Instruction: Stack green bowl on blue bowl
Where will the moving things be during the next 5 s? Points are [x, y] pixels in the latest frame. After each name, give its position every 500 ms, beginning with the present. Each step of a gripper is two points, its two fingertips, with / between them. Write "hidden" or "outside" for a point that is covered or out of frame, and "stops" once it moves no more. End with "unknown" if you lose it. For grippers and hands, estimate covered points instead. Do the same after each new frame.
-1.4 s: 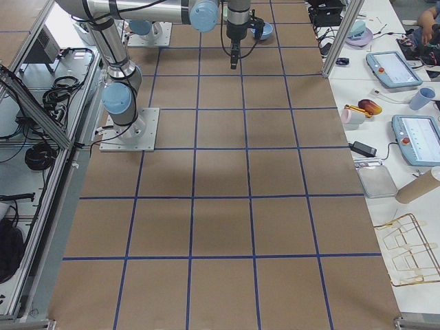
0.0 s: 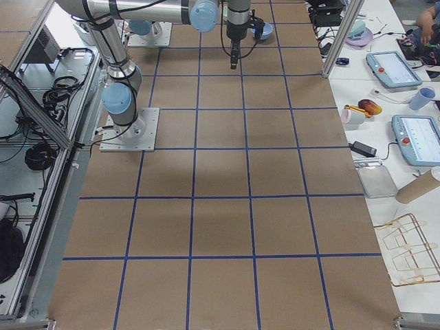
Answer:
robot's left gripper: outside outside outside outside outside outside outside/[230, 2] [227, 4]/[229, 9] [225, 11]/[227, 15] [224, 12]/[225, 16] [224, 15]/[224, 16]

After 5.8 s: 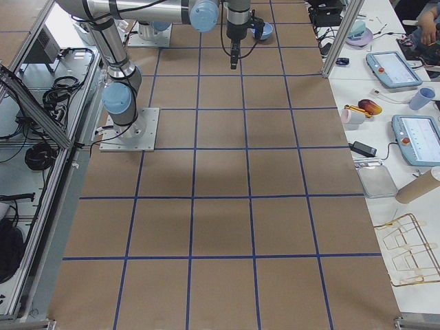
green bowl: hidden hidden hidden [266, 15] [265, 19] [264, 22] stops
robot's left gripper: [229, 5]/[229, 6] outside [248, 9]/[249, 9] [255, 16]/[255, 16] [255, 20]/[256, 20] [255, 21]/[255, 21] [253, 20]/[256, 22] [254, 11]/[257, 14] outside outside outside

